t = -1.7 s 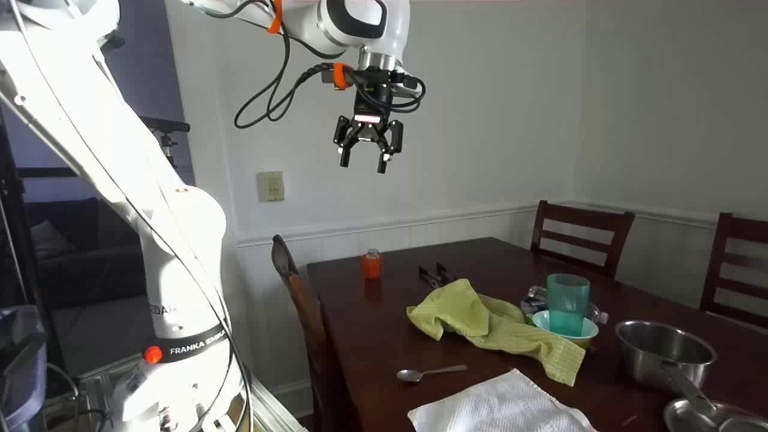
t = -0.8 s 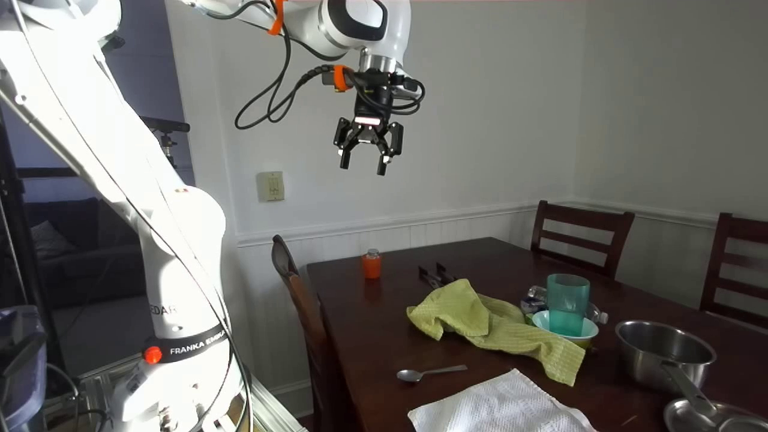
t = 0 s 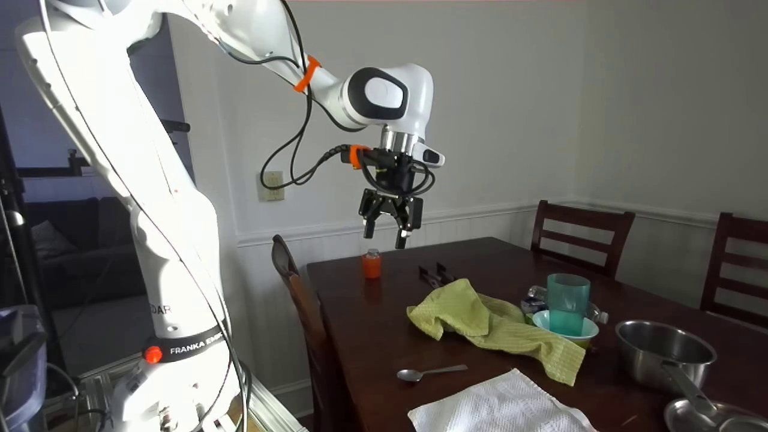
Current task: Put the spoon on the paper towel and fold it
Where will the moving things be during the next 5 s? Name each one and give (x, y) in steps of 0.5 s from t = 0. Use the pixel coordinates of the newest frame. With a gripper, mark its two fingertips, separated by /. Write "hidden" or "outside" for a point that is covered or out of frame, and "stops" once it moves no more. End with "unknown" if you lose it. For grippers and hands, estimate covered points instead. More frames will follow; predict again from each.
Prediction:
gripper: (399, 247)/(370, 238) (409, 281)/(382, 269) (409, 281)/(382, 269) (407, 285)/(383, 273) (411, 303)/(391, 290) (426, 324)/(409, 308) (422, 345)/(407, 326) (426, 348)/(411, 329) (430, 367)/(415, 346) (433, 380)/(420, 362) (431, 374)/(427, 368)

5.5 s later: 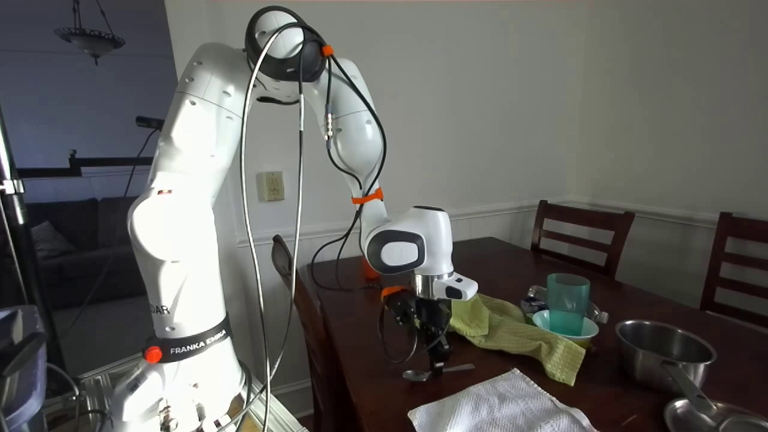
metal spoon: (437, 372) (460, 374) (469, 380) (469, 381) (470, 383) (476, 395) (492, 406) (499, 417) stops
gripper: (437, 374)/(436, 372) (463, 377)/(461, 375) (470, 383)/(468, 380) (470, 382)/(468, 380) (470, 386)/(468, 383) (476, 399)/(474, 397) (495, 411)/(492, 409) (502, 426)/(499, 423) (508, 427)/(505, 423) (512, 427)/(508, 423) (529, 431)/(506, 409)

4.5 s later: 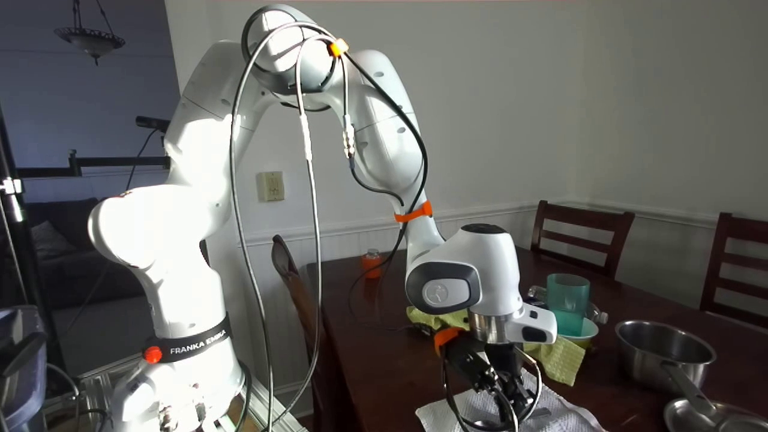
gripper: (513, 428)/(507, 423) (530, 431)/(506, 407) (553, 415)/(516, 384) (554, 398)/(516, 369) (552, 400)/(515, 371) (529, 386)/(497, 360) (510, 379)/(481, 357) (509, 380)/(481, 357) (502, 379)/(477, 356) (511, 390)/(486, 366) (529, 391)/(507, 368)

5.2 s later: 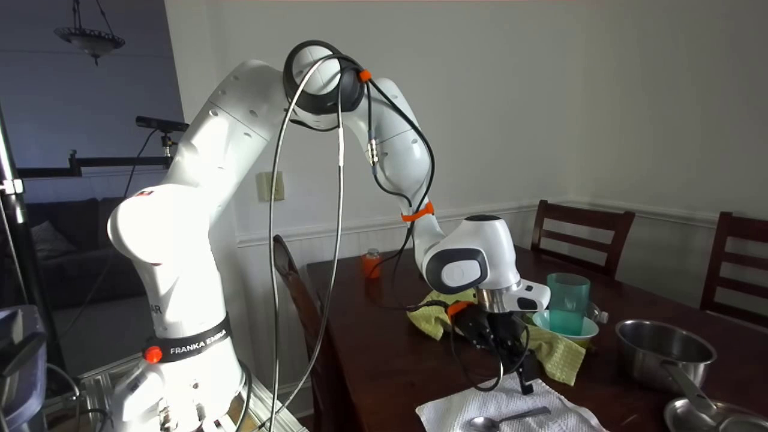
white paper towel: (510, 410) (510, 410) (510, 410) (510, 410) (510, 410) (511, 410) (515, 409) (520, 410) (526, 413) (527, 415) (529, 419)
gripper: (527, 392)/(509, 373) (520, 387)/(495, 364) (505, 390)/(480, 366) (495, 402)/(470, 377) (491, 397)/(475, 382) (487, 394)/(485, 393) (498, 390)/(497, 389) (513, 390)/(511, 389) (530, 407)/(528, 406) (530, 407)/(528, 406) (533, 416)/(531, 414)

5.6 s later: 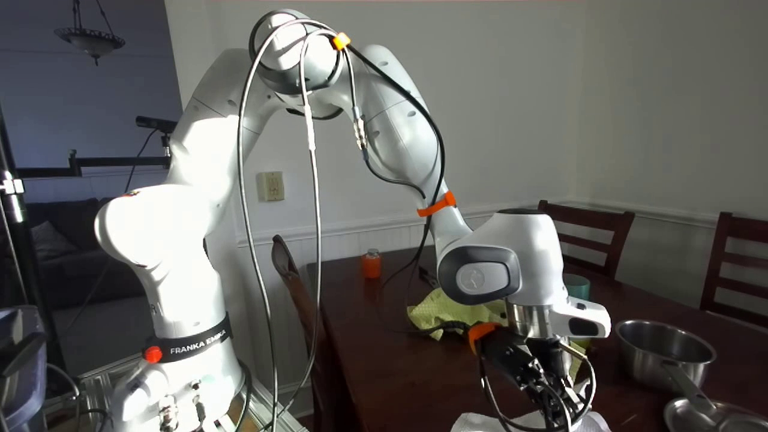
white paper towel: (532, 425) (533, 429) (534, 431) (534, 431) (534, 431) (534, 431) (535, 431) hidden (570, 426) (560, 423) (550, 420)
gripper: outside outside outside outside outside outside outside outside outside (549, 424)/(547, 422) (530, 419)/(522, 409)

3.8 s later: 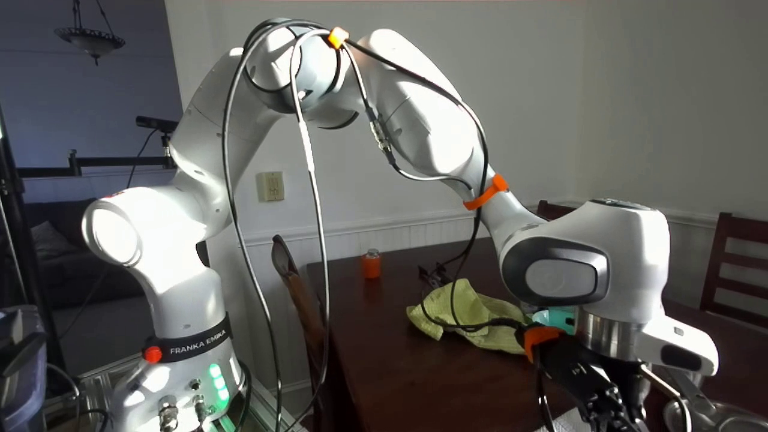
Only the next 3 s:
white paper towel: (574, 427) (564, 424) (554, 421) (546, 418) (542, 417) stops
gripper: outside (564, 431)/(562, 429) (532, 418)/(530, 415) (527, 420)/(512, 398) (512, 409)/(497, 377) (522, 402)/(509, 371) (557, 389)/(536, 356)

